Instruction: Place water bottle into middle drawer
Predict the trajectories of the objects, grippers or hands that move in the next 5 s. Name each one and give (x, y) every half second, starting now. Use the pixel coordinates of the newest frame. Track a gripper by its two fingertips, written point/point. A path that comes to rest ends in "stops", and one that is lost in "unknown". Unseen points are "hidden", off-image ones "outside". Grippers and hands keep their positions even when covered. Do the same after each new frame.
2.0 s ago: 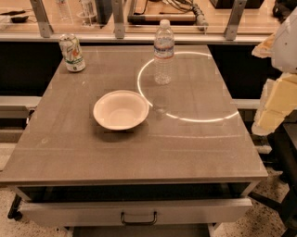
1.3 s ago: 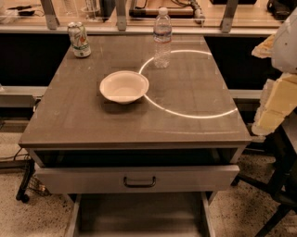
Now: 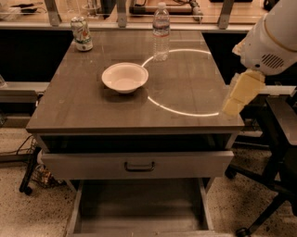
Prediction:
clear plastic water bottle: (161, 32) (161, 32) (161, 32) (161, 32) (161, 32) (161, 32) (161, 32) (161, 33) (158, 37) (169, 51) (175, 58)
robot gripper with yellow fingers: (227, 113)/(233, 51) (198, 98)/(214, 45) (175, 77)/(194, 40) (166, 68)/(187, 34) (157, 59)/(179, 29) (148, 46)/(169, 24) (147, 39)/(162, 25) (149, 36)/(158, 27) (147, 40)/(153, 32) (158, 54)/(165, 43) (163, 60)/(171, 48)

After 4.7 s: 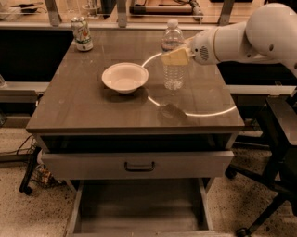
clear plastic water bottle: (173, 56) (176, 58) (179, 65) (180, 81) (184, 102) (190, 126) (195, 150) (189, 171) (183, 176) (175, 174) (169, 175)
robot gripper with yellow fingers: (162, 58)/(169, 47) (164, 61)/(172, 49) (166, 69)/(174, 54) (166, 85)/(176, 69) (171, 108)/(180, 89) (177, 134)/(186, 112) (184, 160)/(191, 135) (179, 181)/(187, 154) (174, 187)/(182, 159) (168, 186)/(174, 157) (162, 187)/(167, 159)

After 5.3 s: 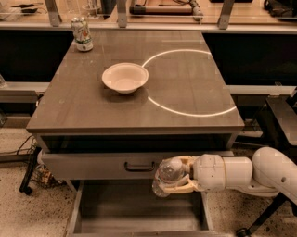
clear plastic water bottle: (168, 177) (171, 185) (174, 194) (174, 197) (173, 200) (174, 206) (175, 210) (175, 210) (175, 211) (175, 214) (175, 214)
robot gripper with yellow fingers: (161, 189)/(164, 162) (165, 198)/(166, 171) (169, 207)/(168, 181) (168, 210)/(168, 184) (167, 213)/(167, 187) (168, 218)/(167, 193) (170, 223)/(169, 200) (169, 221)/(169, 199) (170, 225)/(171, 193) (172, 232)/(175, 185) (179, 233)/(181, 181)

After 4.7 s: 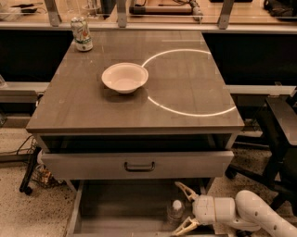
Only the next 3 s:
robot gripper with yellow fingers: (173, 234)/(176, 183) (182, 232)/(183, 181) (192, 230)/(191, 178) (199, 229)/(197, 177) (202, 231)/(199, 176) (205, 232)/(203, 181) (217, 235)/(217, 202)

